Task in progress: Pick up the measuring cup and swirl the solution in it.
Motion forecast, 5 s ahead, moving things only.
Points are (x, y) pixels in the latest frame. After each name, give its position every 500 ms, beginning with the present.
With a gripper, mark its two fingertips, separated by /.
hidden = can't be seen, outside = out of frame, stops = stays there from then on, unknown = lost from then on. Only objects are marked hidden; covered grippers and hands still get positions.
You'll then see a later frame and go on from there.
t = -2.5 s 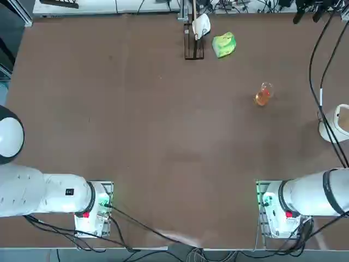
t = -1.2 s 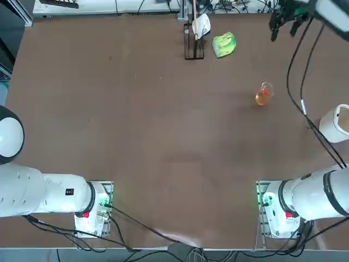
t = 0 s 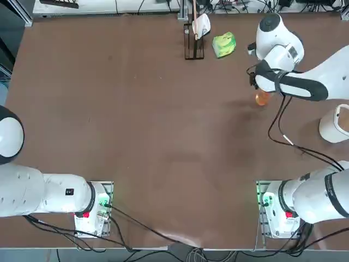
right gripper: (254, 88)/(269, 86) (256, 91)/(271, 89) (257, 93)/(271, 91) (257, 93)/(270, 92) (258, 94)/(270, 92) (259, 94)/(267, 93) (261, 94)/(264, 93) (261, 94)/(263, 93) (261, 93)/(263, 92) (262, 91)/(264, 91) (262, 90)/(264, 90)

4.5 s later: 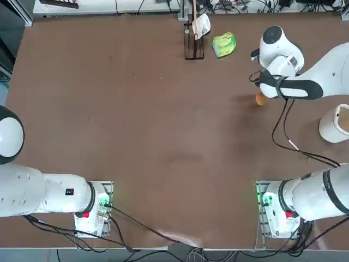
red stirring stick: hidden (261, 93) (264, 91) (265, 91) (266, 92) (268, 93) (266, 90) (262, 91) (263, 94) (266, 95) (267, 90)
right gripper: (262, 91)/(264, 91) (262, 90)/(264, 90) (264, 90)/(267, 90) (266, 90)/(268, 90) (268, 92)/(270, 91) (271, 89)/(273, 89) (270, 85)/(272, 85) (264, 87)/(267, 86) (265, 91)/(267, 90) (270, 90)/(272, 90) (270, 85)/(272, 85)

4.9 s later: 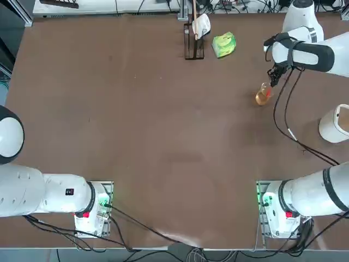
red stirring stick: (269, 92) (263, 89) (260, 91) (264, 93) (267, 94) (269, 92) (266, 87) (264, 90) (266, 93) (267, 91) (267, 90)
right gripper: (272, 87)/(274, 86) (266, 83)/(268, 83) (261, 86)/(263, 86) (266, 88)/(268, 88) (270, 90)/(272, 89) (273, 86)/(275, 85) (269, 82)/(271, 81) (267, 85)/(269, 84) (269, 87)/(271, 87) (270, 85)/(272, 85) (271, 83)/(273, 83)

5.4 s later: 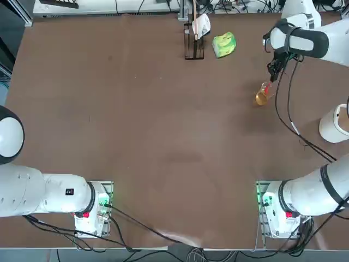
red stirring stick: (267, 88) (263, 87) (260, 93) (260, 95) (262, 94) (265, 93) stops
right gripper: (272, 82)/(274, 81) (266, 83)/(268, 82) (262, 87)/(264, 86) (262, 88)/(264, 88) (263, 88)/(265, 88) (264, 88)/(267, 88) (262, 89)/(270, 86) (259, 83)/(274, 78) (268, 62)/(284, 57) (276, 41)/(294, 36) (289, 24)/(308, 21)

